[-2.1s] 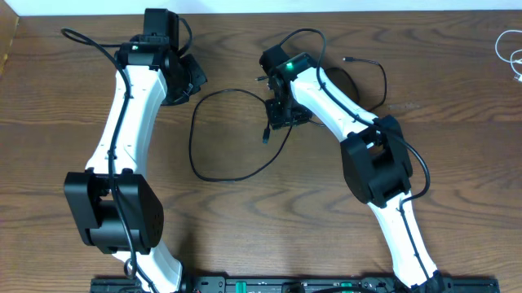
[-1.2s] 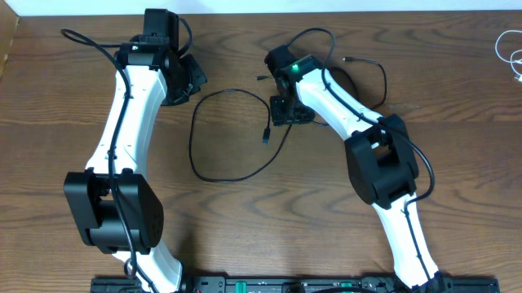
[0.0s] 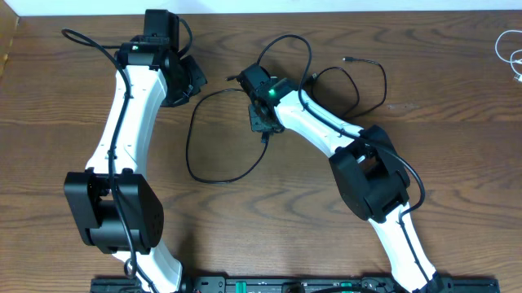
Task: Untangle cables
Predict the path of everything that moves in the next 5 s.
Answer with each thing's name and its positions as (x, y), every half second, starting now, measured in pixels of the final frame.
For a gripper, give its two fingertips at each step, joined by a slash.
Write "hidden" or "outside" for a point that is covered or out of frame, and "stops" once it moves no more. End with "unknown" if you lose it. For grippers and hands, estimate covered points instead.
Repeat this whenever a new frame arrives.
long black cable: (232, 130) (244, 138) (274, 125) (297, 119) (301, 126) (302, 128) (302, 128) (302, 128) (302, 128) (304, 125) (302, 110)
robot's left gripper: (192, 91)/(194, 90) (193, 93)/(195, 92) (193, 93)/(195, 92) (193, 93)/(195, 92) (193, 93)/(195, 92) (196, 90)/(198, 89) (229, 127)/(232, 125) (233, 137)/(237, 133) (239, 144)/(250, 135) (250, 141)/(251, 140) (245, 83)/(246, 82)
robot's right gripper: (267, 123)/(272, 123) (281, 125)/(281, 125) (299, 88)/(299, 88) (346, 72)/(346, 72) (332, 90)/(356, 89) (309, 140)/(322, 128) (321, 121)/(339, 115) (312, 123)/(331, 116) (308, 124)/(328, 117) (308, 124)/(327, 117) (287, 130)/(296, 118)

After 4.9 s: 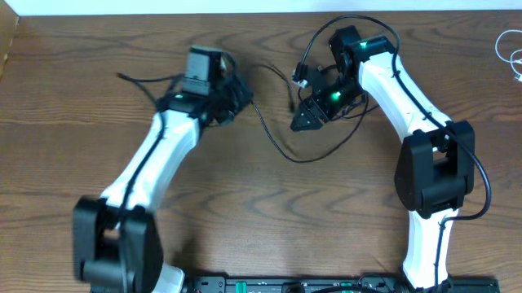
long black cable: (305, 112) (289, 104) (282, 101) (277, 94) (295, 69) (372, 47) hidden hidden hidden (492, 62) (496, 83)
robot's left gripper: (250, 91)/(251, 91) (238, 76)/(238, 75) (220, 72)/(220, 71) (220, 74)/(221, 72) (212, 86)/(219, 75) (211, 88)/(220, 77) (211, 88)/(220, 77) (211, 88)/(220, 77) (210, 89)/(218, 78) stops
robot's right gripper: (291, 128)/(302, 118) (269, 135)/(271, 121) (261, 150)/(262, 142) (252, 144)/(252, 144) (285, 66)/(285, 66) outside outside outside outside outside (463, 13)/(502, 20)

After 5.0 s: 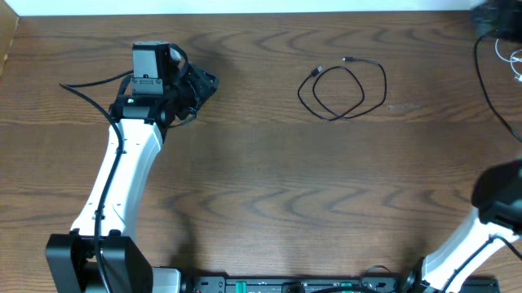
short coiled black cable: (343, 91) (343, 91) (343, 91) (343, 92) (344, 94) (341, 98) (333, 104) (324, 110) (334, 99) (412, 98) (507, 126)
robot's left gripper: (207, 89)/(217, 79) (201, 103)/(212, 94) stops
robot's right gripper: (463, 13)/(502, 20) (358, 67)/(390, 74) (342, 93)/(363, 101) (344, 103)/(362, 111) (342, 114)/(371, 121) (344, 114)/(364, 119) (352, 97)/(352, 97) (341, 98)/(342, 97) (344, 101)/(344, 101) (476, 37)/(476, 37) outside

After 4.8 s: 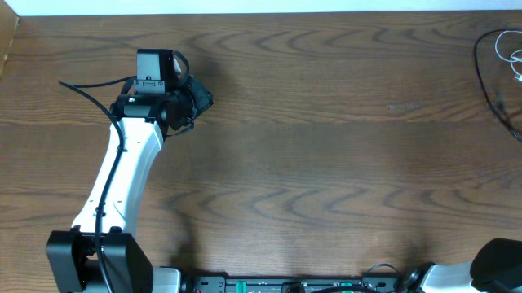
short coiled black cable: (507, 116) (507, 142) (507, 167) stops
robot's left gripper: (200, 104)/(211, 95) (200, 104)/(211, 95) (200, 104)/(211, 95) (191, 113)/(220, 90) (191, 114)/(219, 89) (191, 114)/(219, 89) (191, 114)/(219, 89) (191, 114)/(219, 89) (191, 114)/(219, 89) (191, 114)/(219, 89) (177, 117)/(206, 92)
robot's right gripper: outside outside outside (491, 46)/outside (389, 68)/(438, 59) (380, 70)/(428, 59) (383, 97)/(433, 86) (394, 156)/(443, 151) (388, 164)/(432, 163) stops

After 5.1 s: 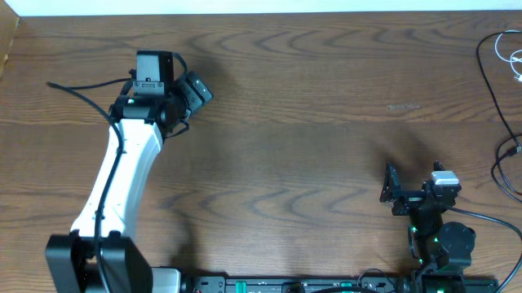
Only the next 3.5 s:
robot's left gripper: (173, 112)/(204, 89) (141, 119)/(181, 107) (140, 156)/(184, 153) (145, 166)/(189, 165) stops

